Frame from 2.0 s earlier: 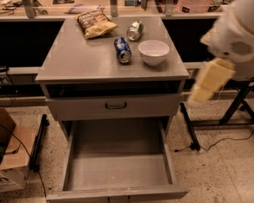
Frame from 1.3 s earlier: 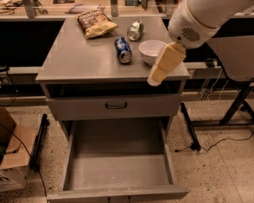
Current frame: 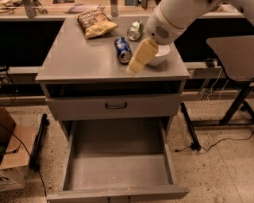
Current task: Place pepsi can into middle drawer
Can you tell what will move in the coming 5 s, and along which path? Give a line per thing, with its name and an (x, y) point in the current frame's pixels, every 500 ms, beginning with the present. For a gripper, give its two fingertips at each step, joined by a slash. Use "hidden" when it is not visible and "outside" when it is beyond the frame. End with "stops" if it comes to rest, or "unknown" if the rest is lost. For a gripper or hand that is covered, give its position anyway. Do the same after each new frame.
blue pepsi can: (123, 50) (123, 50) (123, 50) (123, 50) (123, 50) (123, 50) (121, 50) (118, 49) (114, 47) (110, 55) (111, 78)
robot gripper with yellow fingers: (131, 72)/(141, 33) (119, 68)/(131, 34) (108, 63)/(121, 34) (107, 62)/(120, 35) (108, 61)/(121, 35) (110, 60)/(122, 37) (111, 59)/(121, 41) (112, 57)/(119, 44) (112, 54)/(117, 42) (111, 65)/(114, 48) (115, 89)/(114, 69)

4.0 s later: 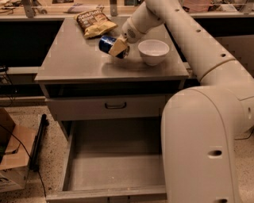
blue pepsi can: (114, 47) (110, 55) (111, 78) (113, 109) (112, 129) (110, 130) (109, 137) (108, 147) (108, 156) (108, 165) (110, 171)
robot gripper with yellow fingers: (112, 54)/(117, 42) (111, 65)/(114, 48) (115, 89)/(114, 69) (118, 119)/(115, 99) (114, 139)/(114, 120) (112, 140)/(113, 122) (111, 147)/(112, 129) (109, 155)/(112, 140) (108, 163)/(112, 149) (108, 172)/(113, 158) (109, 177)/(115, 165)

